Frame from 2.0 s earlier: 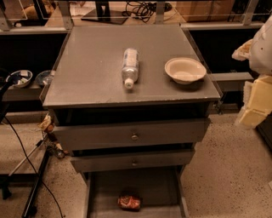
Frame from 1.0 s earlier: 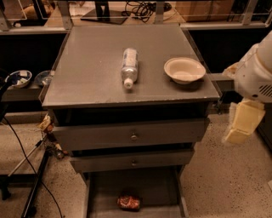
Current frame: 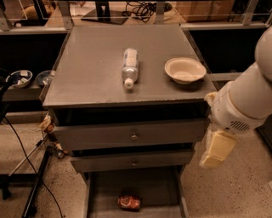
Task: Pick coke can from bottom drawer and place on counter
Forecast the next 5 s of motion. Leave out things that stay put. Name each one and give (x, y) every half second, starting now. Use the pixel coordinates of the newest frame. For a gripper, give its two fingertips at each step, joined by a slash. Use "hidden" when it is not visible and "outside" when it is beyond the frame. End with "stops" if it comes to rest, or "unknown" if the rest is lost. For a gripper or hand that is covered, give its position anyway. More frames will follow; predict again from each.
robot gripper: (203, 165)/(206, 98) (195, 171)/(198, 105) (187, 178)/(190, 112) (175, 186)/(178, 123) (162, 195)/(166, 134) (152, 202)/(156, 143) (147, 206)/(150, 149) (145, 209)/(149, 154) (143, 212)/(148, 161) (142, 214)/(147, 165) (139, 216)/(142, 174)

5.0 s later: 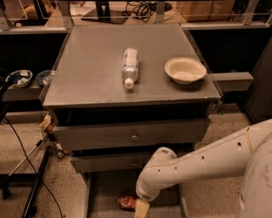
robot gripper: (139, 216)/(142, 174) (139, 216)/(143, 175) (140, 216)/(145, 177) (139, 216)/(144, 179) (135, 216)/(140, 180) (132, 216)/(136, 182) (132, 216)/(136, 183) (133, 216)/(136, 186) (133, 216)/(137, 187) (133, 216)/(136, 188) (131, 216)/(134, 189)

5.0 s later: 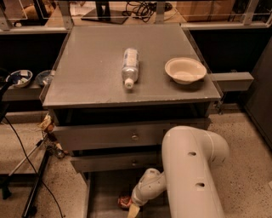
red coke can: (129, 203) (129, 203) (129, 203) (129, 202) (128, 202) (129, 202) (129, 202) (133, 199) (139, 195) (141, 195) (142, 193)
robot gripper: (131, 216)/(134, 189) (129, 216)/(133, 190) (128, 216)/(132, 191) (128, 213)/(132, 194) (129, 210)/(132, 196) (129, 210)/(133, 196) (130, 211)/(133, 196) (134, 208)/(138, 193) (141, 204)/(144, 188) (144, 206)/(147, 187) (144, 205)/(147, 186)

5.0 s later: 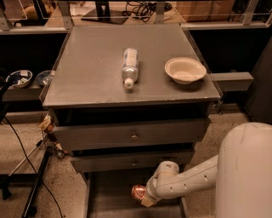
red coke can: (142, 193) (141, 189) (141, 183) (139, 181) (138, 177) (137, 174) (138, 174) (135, 167) (131, 163) (127, 158) (113, 152)
robot gripper: (144, 205)/(147, 186) (143, 200)/(146, 181) (143, 195)/(146, 175) (142, 194)/(144, 173) (141, 190)/(143, 169) (140, 186)/(143, 165) (141, 188)/(143, 165) (138, 181)/(141, 158) (135, 176)/(137, 154) (131, 172)/(133, 148) (119, 166)/(122, 141)

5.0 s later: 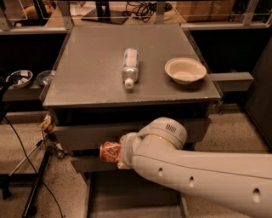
red coke can: (113, 152) (113, 152) (110, 139) (105, 124) (99, 113) (94, 102) (89, 85) (85, 76) (85, 75) (79, 75) (73, 74)
robot gripper: (119, 166)/(122, 141) (119, 166)/(121, 140) (117, 153)/(118, 127) (113, 138)/(114, 112) (108, 127)/(109, 100) (104, 116)/(103, 89) (99, 99)/(98, 71) (95, 88)/(94, 62) (95, 87)/(94, 61) (89, 87)/(86, 61) (83, 86)/(79, 61)

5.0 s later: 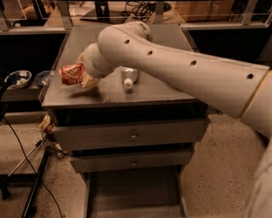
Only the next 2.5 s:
red coke can: (73, 74) (70, 76) (66, 79) stops
robot gripper: (83, 86)/(79, 61) (80, 88)/(75, 63) (76, 89)/(72, 65) (74, 90)/(69, 66) stops

